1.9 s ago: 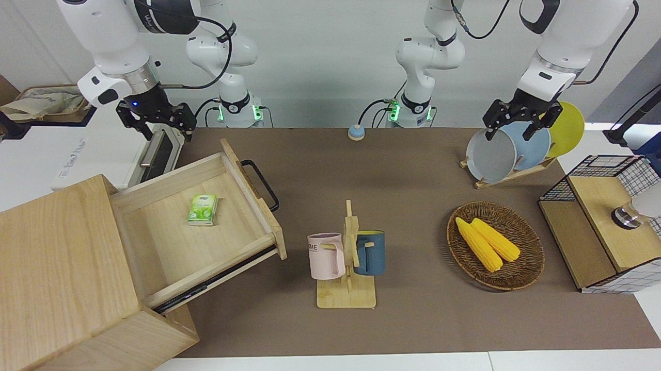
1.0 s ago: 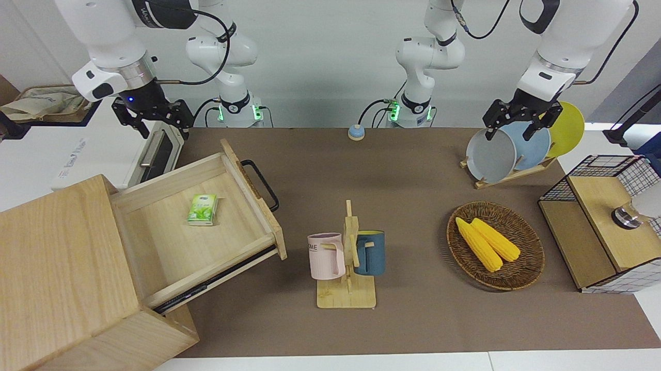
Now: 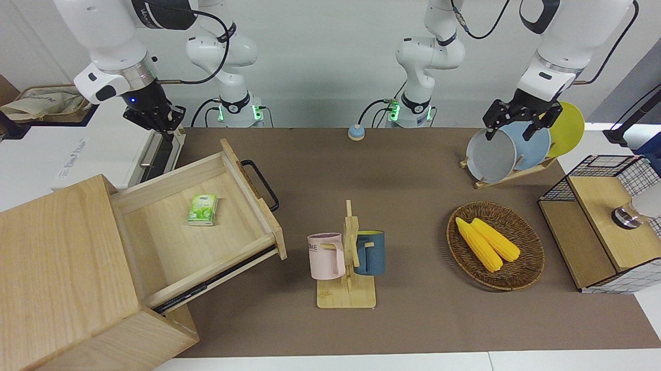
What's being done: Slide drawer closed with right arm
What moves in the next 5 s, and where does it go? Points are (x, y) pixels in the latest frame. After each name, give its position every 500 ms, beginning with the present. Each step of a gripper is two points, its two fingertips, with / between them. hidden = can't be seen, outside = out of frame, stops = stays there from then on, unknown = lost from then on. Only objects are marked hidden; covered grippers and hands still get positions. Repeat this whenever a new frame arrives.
wooden drawer with black handle: (196, 225) (196, 225) (196, 225) (196, 225) (196, 225) (196, 225) (196, 225) (196, 225) (195, 225) (192, 227) (178, 234)
small green packet: (202, 210) (202, 210) (202, 210) (202, 210) (202, 210) (202, 210) (202, 210) (202, 210) (201, 211) (198, 213) (183, 219)
robot's right gripper: (170, 139)/(171, 139) (171, 130)/(172, 130) (198, 118)/(198, 118) (244, 112)/(244, 112) (277, 139)/(278, 139) (295, 161)/(295, 161) (295, 175)/(295, 175) (294, 181)/(294, 182) (284, 190)/(284, 190) (277, 195)/(277, 196) (261, 201)/(261, 201)

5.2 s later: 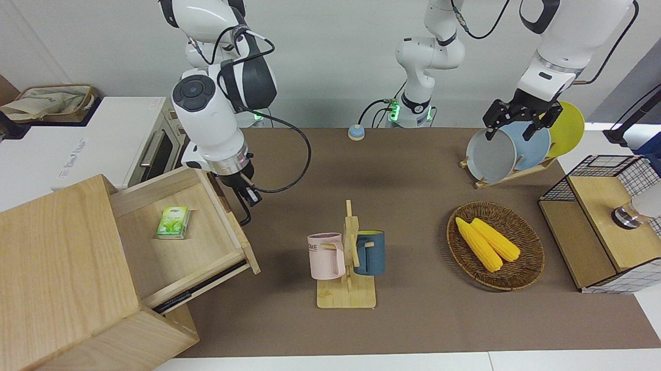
wooden drawer with black handle: (168, 238) (153, 246) (137, 254) (120, 261) (105, 269) (97, 273) (88, 277) stops
small green packet: (174, 223) (157, 230) hidden hidden hidden hidden hidden hidden hidden hidden hidden
robot's right gripper: (251, 203)/(252, 203) (237, 207)/(238, 207) (220, 209)/(221, 210) (207, 211)/(207, 211) (188, 212)/(188, 212) (167, 213)/(167, 213) (166, 212)/(166, 212) (167, 212)/(167, 212) (187, 209)/(187, 210) (214, 192)/(214, 192) (217, 167)/(217, 167)

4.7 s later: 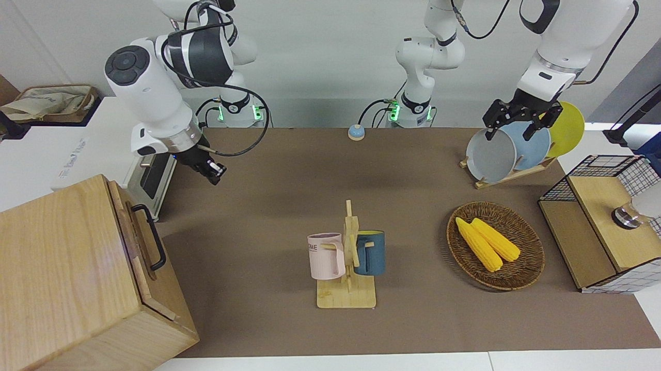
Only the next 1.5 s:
robot's right gripper: (216, 180)/(216, 180) (211, 159)/(211, 159) (191, 144)/(191, 144) (178, 137)/(178, 137)

